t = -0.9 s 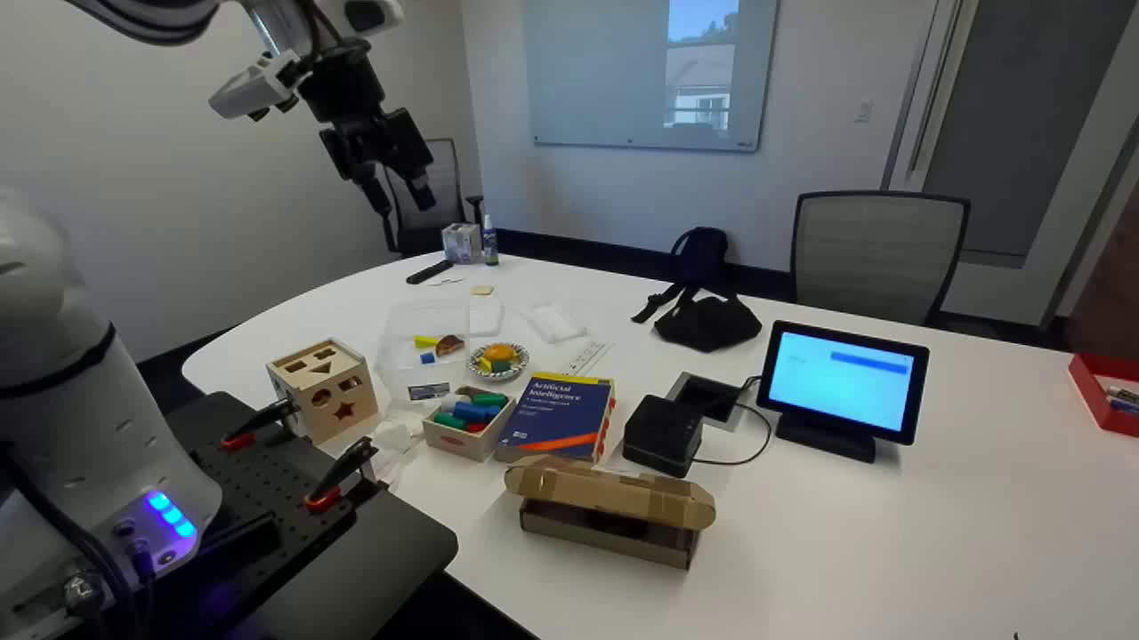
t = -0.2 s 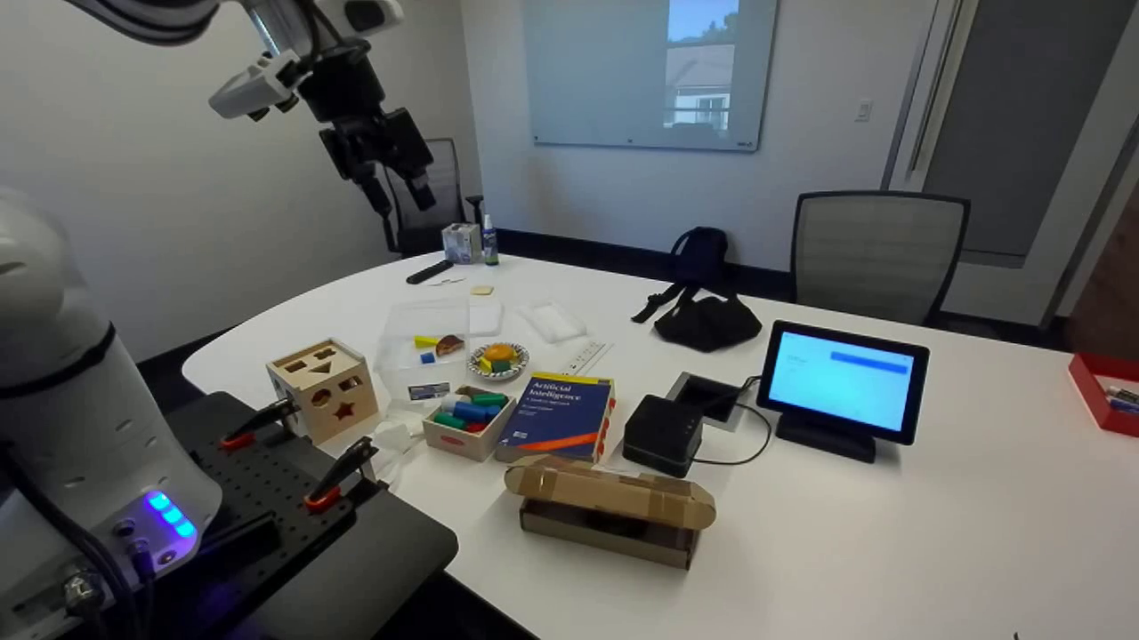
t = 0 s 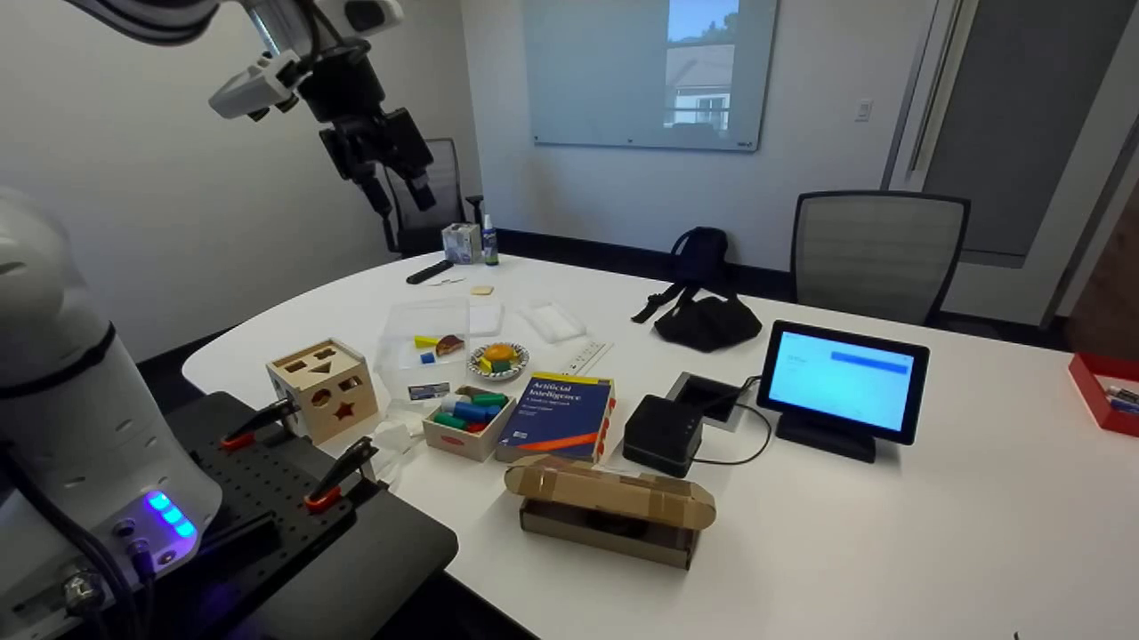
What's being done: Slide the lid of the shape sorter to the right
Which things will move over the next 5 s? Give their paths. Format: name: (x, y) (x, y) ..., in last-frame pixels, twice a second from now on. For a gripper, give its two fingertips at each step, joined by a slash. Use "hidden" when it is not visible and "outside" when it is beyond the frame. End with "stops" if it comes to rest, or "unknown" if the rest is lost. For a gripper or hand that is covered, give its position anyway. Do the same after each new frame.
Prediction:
gripper: (430, 206)/(388, 208) (427, 200)/(382, 205) (372, 209)/(320, 216) (321, 239)/(264, 246) (316, 274)/(265, 284) (309, 343)/(259, 354) (299, 363)/(248, 373) (307, 359)/(257, 366) (318, 355)/(270, 359) stops

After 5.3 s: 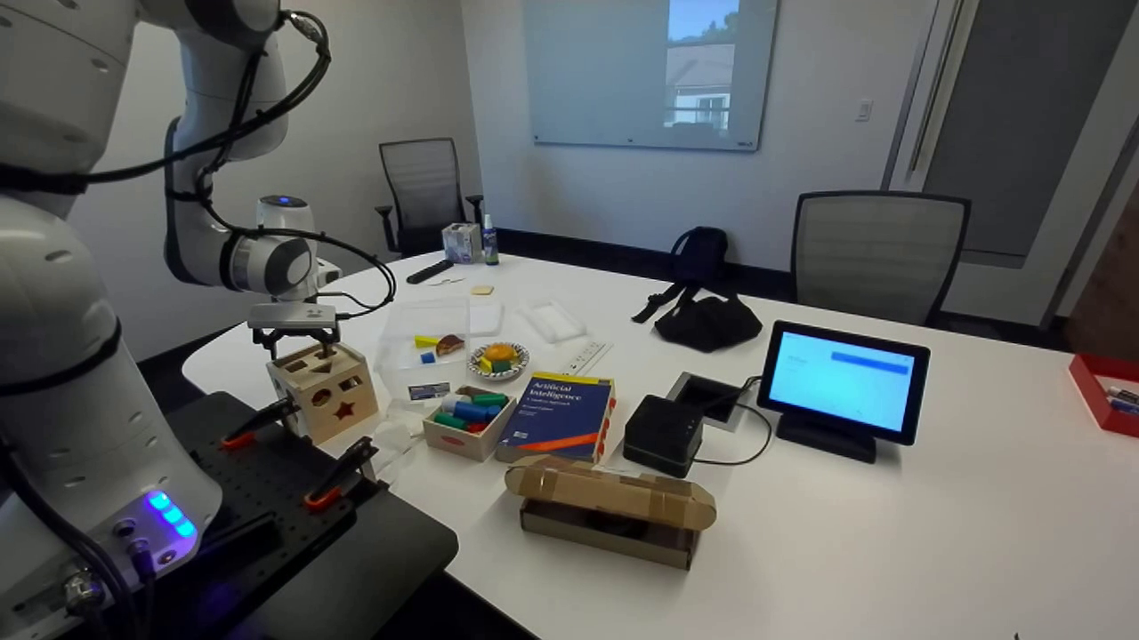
wooden shape sorter lid: (317, 366) (321, 367) (326, 367) (329, 368) (330, 368) (333, 369) (337, 373) (341, 378) stops
gripper: (325, 355)/(278, 357) (329, 357)/(283, 359) (332, 359)/(286, 360) (338, 360)/(294, 360) (341, 362)/(298, 355) (348, 362)/(307, 351) (353, 365)/(313, 352) (356, 371)/(316, 360) (354, 375)/(313, 366) (349, 365)/(308, 356) (341, 335)/(297, 331)

